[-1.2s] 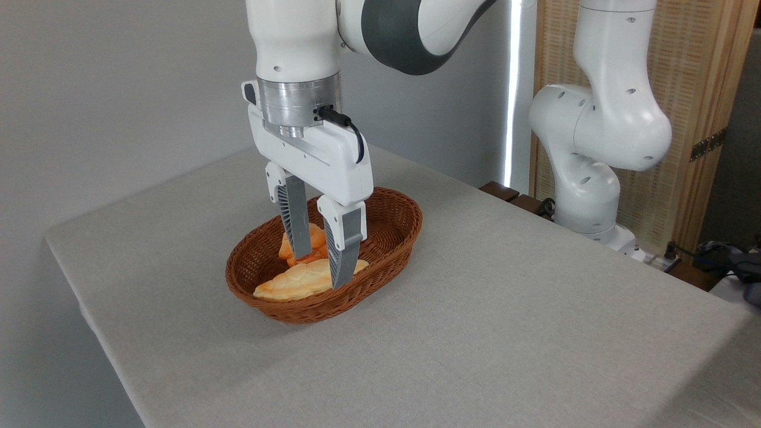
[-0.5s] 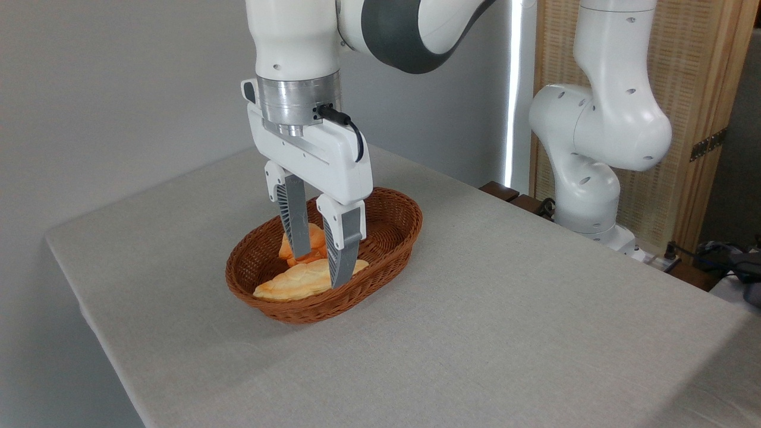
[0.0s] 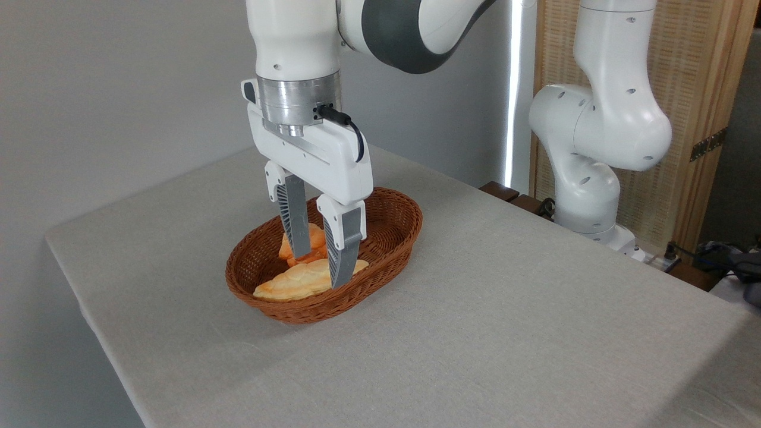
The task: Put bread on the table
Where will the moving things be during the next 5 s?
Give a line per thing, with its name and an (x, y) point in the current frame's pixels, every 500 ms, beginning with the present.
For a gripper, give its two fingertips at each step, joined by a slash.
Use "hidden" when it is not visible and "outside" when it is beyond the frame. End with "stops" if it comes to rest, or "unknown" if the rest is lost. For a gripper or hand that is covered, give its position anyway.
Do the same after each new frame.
round orange bread bun: (306, 245) (306, 245) (306, 245) (306, 245) (306, 245) (306, 245) (306, 245) (306, 245) (302, 244) (308, 255) (318, 269)
robot gripper: (340, 284)/(301, 254) (339, 283)/(301, 254) (322, 271)/(292, 243) (303, 253)/(282, 227) (302, 244)/(289, 221) (311, 249)/(301, 228) (314, 253)/(304, 232) (312, 249)/(305, 235) (307, 246)/(300, 233) (316, 256)/(303, 242) (329, 270)/(308, 253)

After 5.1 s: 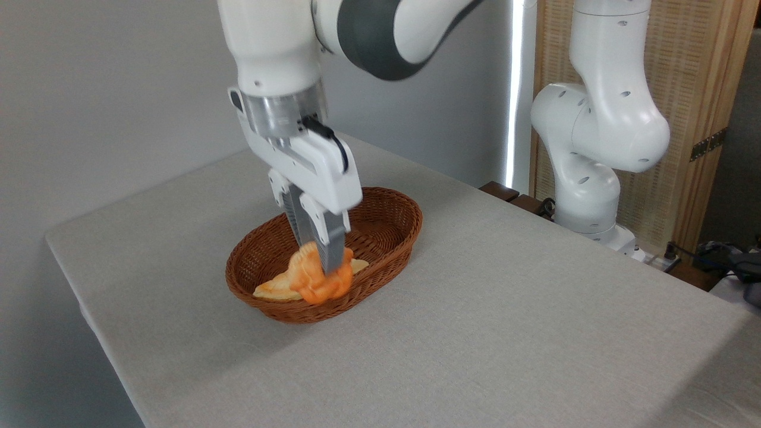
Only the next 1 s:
round orange bread bun: (320, 272) (342, 309) (375, 371)
robot gripper: (332, 272)/(309, 256) (353, 309)/(332, 292) (360, 316)/(334, 297)

